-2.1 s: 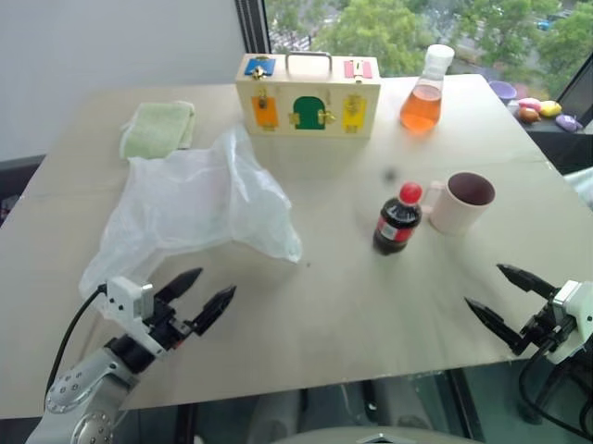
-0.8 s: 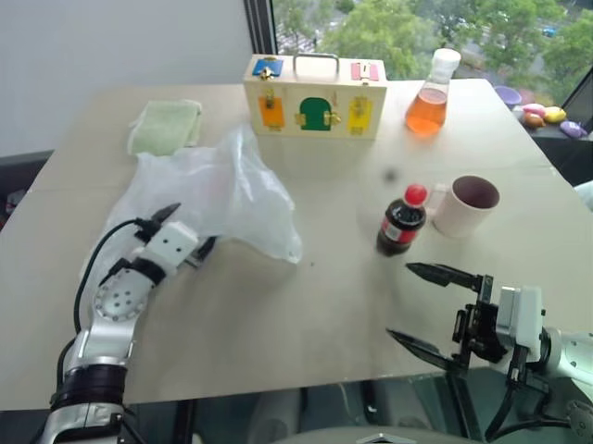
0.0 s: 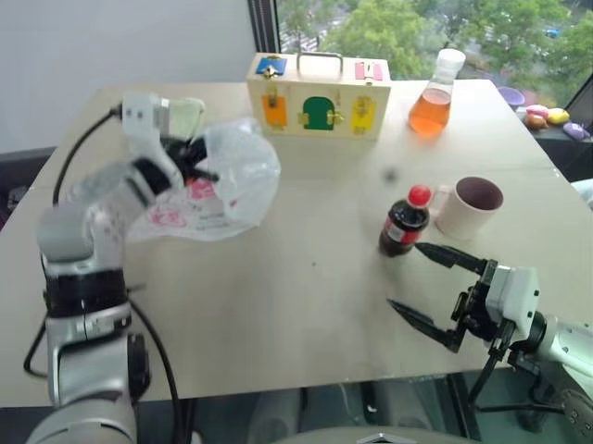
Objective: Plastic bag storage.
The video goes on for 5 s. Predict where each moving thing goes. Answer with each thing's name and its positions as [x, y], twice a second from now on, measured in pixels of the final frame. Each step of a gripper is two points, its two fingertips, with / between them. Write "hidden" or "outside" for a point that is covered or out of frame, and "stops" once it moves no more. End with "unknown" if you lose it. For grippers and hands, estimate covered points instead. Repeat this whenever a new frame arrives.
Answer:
white plastic bag: [199, 190] [232, 182] [239, 187] [242, 179] [250, 165] [255, 163] [261, 183] stops
cola bottle with red cap: [404, 223] [402, 222] [405, 218] [381, 211] [313, 213] [276, 197] [285, 201] [285, 191] [278, 190] [287, 183] [288, 184]
pink mug: [467, 207] [465, 205] [468, 205] [466, 204] [461, 202] [463, 202] [454, 198] [453, 197] [453, 197] [461, 200] [459, 201]
left gripper: [223, 148]/[227, 154] [259, 127]/[261, 133] [266, 131]/[268, 137] [272, 119]/[274, 124] [290, 99]/[292, 105] [287, 89]/[289, 94] [300, 107]/[302, 113] [307, 108]/[309, 114] [305, 105]/[307, 111] [296, 101]/[297, 106] [293, 105]/[295, 110]
right gripper: [387, 299]/[414, 244] [398, 259]/[435, 227] [391, 239]/[427, 220] [361, 233]/[388, 210] [295, 246]/[310, 213] [258, 225]/[282, 200] [265, 220]/[280, 178] [262, 209]/[282, 167] [259, 200]/[282, 170] [283, 202]/[310, 186] [374, 209]/[391, 194]

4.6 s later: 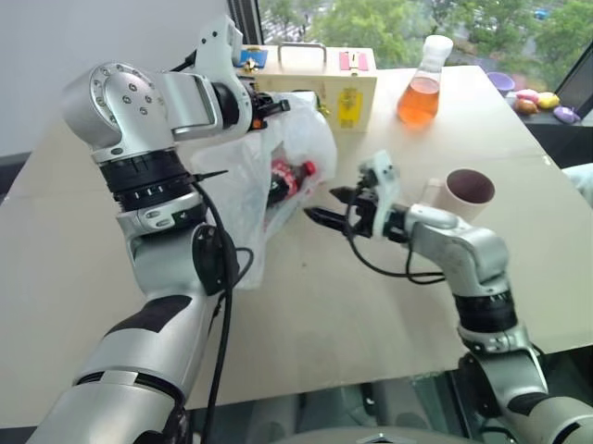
white plastic bag: [254, 181] [258, 185] [260, 187] [258, 186] [258, 184] [258, 185] [259, 187] [265, 187] [269, 189] [267, 198] [265, 207]
pink mug: [459, 199] [459, 202] [444, 204] [362, 202] [264, 194] [259, 187] [255, 181] hidden hidden hidden [245, 196]
left gripper: [285, 98]/[287, 104] [295, 106]/[297, 112] [297, 111]/[299, 117] [281, 118]/[282, 124] [268, 123]/[269, 130] [285, 129]/[287, 135] [307, 138]/[310, 145] [327, 154]/[335, 167] [286, 154]/[305, 180] [254, 154]/[280, 169] [221, 154]/[256, 157]
right gripper: [304, 210]/[329, 191] [391, 209]/[406, 195] [430, 209]/[439, 199] [353, 208]/[363, 200] [259, 199]/[271, 190] [272, 202]/[292, 181] [293, 204]/[321, 175] [333, 203]/[368, 180] [325, 196]/[360, 172] [344, 187]/[381, 168] [362, 179]/[402, 165]

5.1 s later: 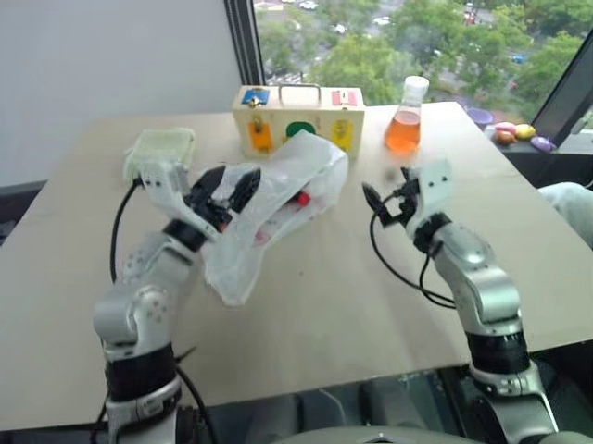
white plastic bag: [267, 208] [267, 210] [267, 211] [267, 211] [267, 211] [271, 198] [259, 178] [263, 183] [266, 189] [267, 189] [258, 162]
cola bottle with red cap: [285, 193] [287, 195] [287, 196] [287, 196] [287, 196] [293, 184] [290, 177] [290, 177] [290, 177] [290, 177] [288, 166]
pink mug: [246, 197] [247, 198] [247, 199] [247, 199] [247, 199] [250, 189] [246, 183] [246, 182] [246, 181] [246, 181] [241, 165]
left gripper: [225, 166]/[260, 168] [228, 182]/[265, 185] [233, 194]/[270, 198] [222, 212]/[261, 218] [196, 275]/[235, 282] [223, 290]/[237, 298] [182, 234]/[210, 240] [195, 255]/[225, 263] [208, 276]/[239, 287] [229, 272]/[263, 281] [201, 159]/[218, 164]
right gripper: [362, 182]/[401, 167] [380, 197]/[420, 183] [387, 203]/[429, 190] [385, 206]/[426, 191] [380, 225]/[418, 206] [368, 222]/[405, 201] [358, 217]/[393, 195] [358, 221]/[393, 198] [359, 225]/[394, 201] [356, 224]/[390, 200] [324, 197]/[357, 175]

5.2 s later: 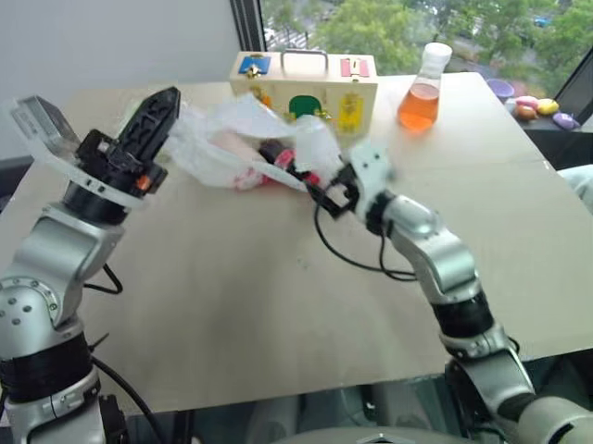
white plastic bag: [252, 144] [252, 148] [246, 149] [239, 148] [230, 151] [206, 161] [211, 166] [261, 128] [282, 102] [265, 109] [266, 104]
cola bottle with red cap: [286, 159] [294, 157] [291, 162] [289, 168] [272, 186] [235, 222] [222, 233] [263, 192] [308, 143] [303, 143] [309, 134]
pink mug: [238, 154] [239, 154] [241, 157] [245, 163] [240, 175] [225, 202] [236, 215] [265, 178] [282, 139] [271, 138] [274, 135]
left gripper: [172, 88]/[179, 92] [181, 86]/[188, 91] [173, 89]/[180, 93] [153, 74]/[160, 79] [143, 68]/[150, 72] outside outside outside outside [197, 0]/[203, 0] [183, 0]/[189, 0]
right gripper: [304, 180]/[335, 159] [299, 160]/[327, 140] [303, 160]/[322, 147] [316, 172]/[328, 164] [362, 127]/[371, 123] [442, 36]/[450, 35] [333, 225]/[347, 184] [339, 196]/[359, 162] [336, 189]/[360, 163] [288, 191]/[312, 173] [315, 148]/[330, 136]

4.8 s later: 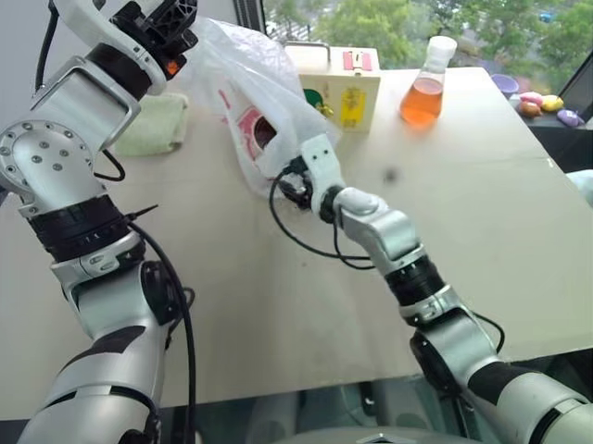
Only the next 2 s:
white plastic bag: [263, 109] [271, 97] [310, 83] [326, 174] [326, 192]
cola bottle with red cap: [301, 142] [320, 122] [369, 134] [389, 172] [389, 173]
pink mug: [268, 138] [284, 130] [320, 134] [355, 159] [350, 166]
left gripper: [193, 0]/[199, 0] [168, 0]/[174, 0] outside [233, 184]/[235, 189] [214, 242]/[249, 255]
right gripper: [276, 179]/[296, 164] [372, 100]/[380, 93] [432, 57]/[437, 52] [420, 218]/[425, 199] [423, 269]/[450, 233]

